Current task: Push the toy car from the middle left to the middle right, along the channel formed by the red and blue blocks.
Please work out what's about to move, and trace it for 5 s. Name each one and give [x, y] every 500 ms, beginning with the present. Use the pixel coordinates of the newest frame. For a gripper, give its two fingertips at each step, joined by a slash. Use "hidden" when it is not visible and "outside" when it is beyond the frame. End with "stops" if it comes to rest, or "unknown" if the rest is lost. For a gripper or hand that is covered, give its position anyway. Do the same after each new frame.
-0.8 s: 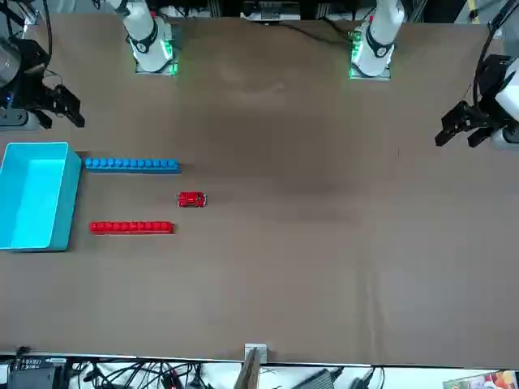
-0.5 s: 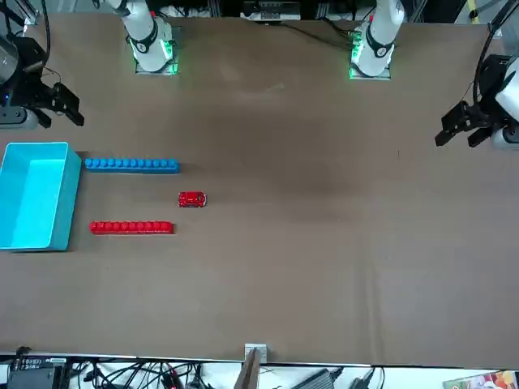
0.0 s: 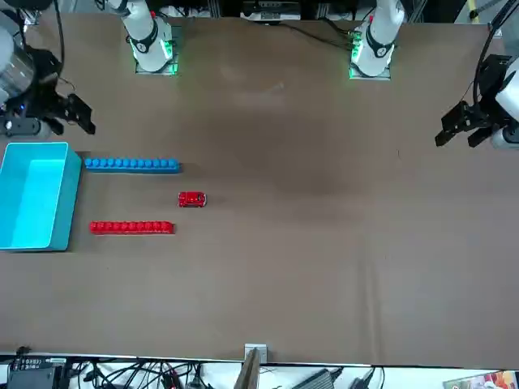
red toy car: [192, 199] [192, 199] [192, 199] [192, 199] [192, 199] [192, 199] [193, 199] [195, 199] [199, 199] [203, 199] [208, 199]
left gripper: [92, 133]/[61, 134] [129, 174]/[102, 169] [153, 199]/[134, 187] [170, 216]/[161, 197] [177, 216]/[174, 194] [178, 213]/[177, 192] [182, 210]/[182, 193] [185, 209]/[186, 192] [188, 209]/[189, 192] [193, 209]/[194, 192] [198, 209]/[199, 193]

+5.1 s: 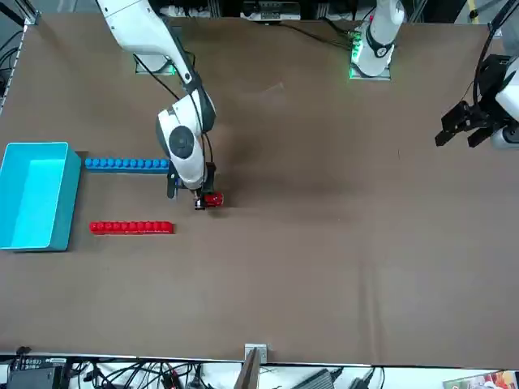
red toy car: [209, 199] [217, 200] [221, 200] [219, 201] [200, 201] [145, 205] [89, 210] stops
left gripper: [200, 209]/[200, 193] [208, 210]/[209, 193] [213, 210]/[214, 194] [216, 218]/[217, 193] [212, 220]/[211, 195] [195, 216]/[187, 194] [167, 210]/[150, 194] [130, 192]/[101, 185] [99, 178]/[64, 174] [87, 163]/[53, 162] [78, 147]/[43, 147]

